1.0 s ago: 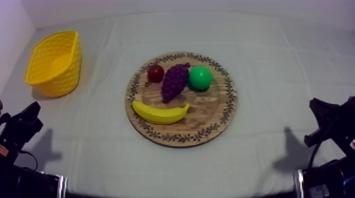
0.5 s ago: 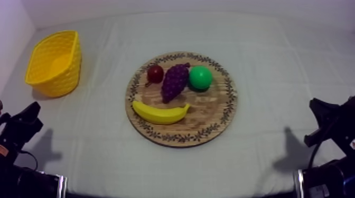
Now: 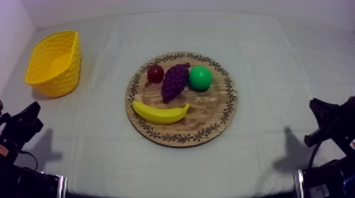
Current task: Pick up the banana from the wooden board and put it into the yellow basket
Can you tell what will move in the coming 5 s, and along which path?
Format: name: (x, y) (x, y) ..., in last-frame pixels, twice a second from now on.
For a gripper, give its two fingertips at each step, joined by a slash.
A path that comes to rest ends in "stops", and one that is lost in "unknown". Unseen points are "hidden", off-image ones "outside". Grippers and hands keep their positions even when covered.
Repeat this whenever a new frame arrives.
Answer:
yellow banana: (160, 114) (160, 114) (160, 114) (160, 114) (160, 114) (160, 114) (160, 114) (160, 114) (160, 114) (158, 106) (157, 97)
purple grape bunch: (175, 82) (175, 82) (175, 82) (175, 82) (175, 82) (175, 82) (175, 82) (175, 82) (175, 82) (174, 78) (173, 74)
robot's left gripper: (39, 106)/(39, 106) (42, 103)/(44, 103) (39, 55)/(41, 55) outside (126, 34)/(129, 40) (134, 86)/(137, 93) (127, 99)/(135, 116) (129, 89)/(145, 123) (137, 96)/(151, 124) (148, 102)/(160, 126) (154, 109)/(162, 123)

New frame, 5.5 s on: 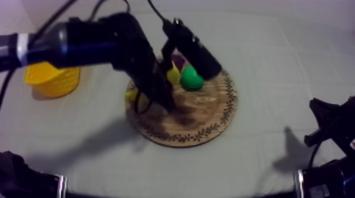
yellow banana: (155, 88) (103, 36) (71, 35) (53, 69) (54, 72) stops
purple grape bunch: (172, 71) (169, 76) stops
robot's left gripper: (155, 84)/(163, 96) (109, 17)/(121, 26) (54, 19)/(65, 23) (44, 52)/(55, 53) (53, 62)/(63, 63) (53, 65)/(65, 65) (57, 60)/(68, 61) (56, 50)/(60, 50) (33, 80)/(38, 80) (28, 102)/(32, 102) (40, 108)/(40, 108)

